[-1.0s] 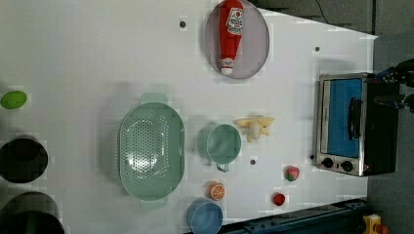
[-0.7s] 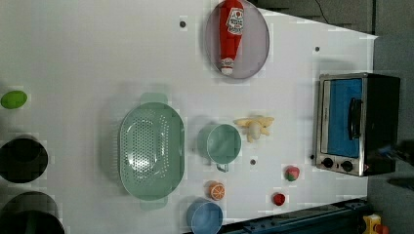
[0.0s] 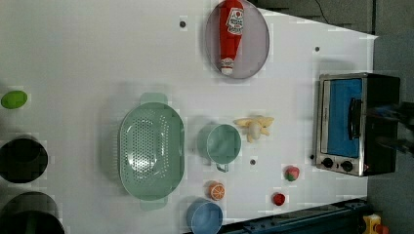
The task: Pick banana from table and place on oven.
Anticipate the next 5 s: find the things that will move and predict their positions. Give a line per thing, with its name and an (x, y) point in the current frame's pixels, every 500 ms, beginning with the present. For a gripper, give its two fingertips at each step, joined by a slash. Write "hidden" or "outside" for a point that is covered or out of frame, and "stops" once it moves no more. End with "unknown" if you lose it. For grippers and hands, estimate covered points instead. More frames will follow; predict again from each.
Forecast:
peeled toy banana: (255, 127) (255, 127) (255, 127) (257, 127) (260, 127) (271, 126) (333, 121) (405, 117) (408, 125) (396, 133) (389, 134)
robot gripper: (366, 112)/(375, 140) (277, 117)/(294, 137) (261, 125)/(277, 142) (259, 124)/(272, 138) (258, 123)/(268, 133) (266, 120)/(275, 128) outside outside (408, 118)/(412, 127) (394, 124)/(402, 134) (393, 113)/(399, 134)

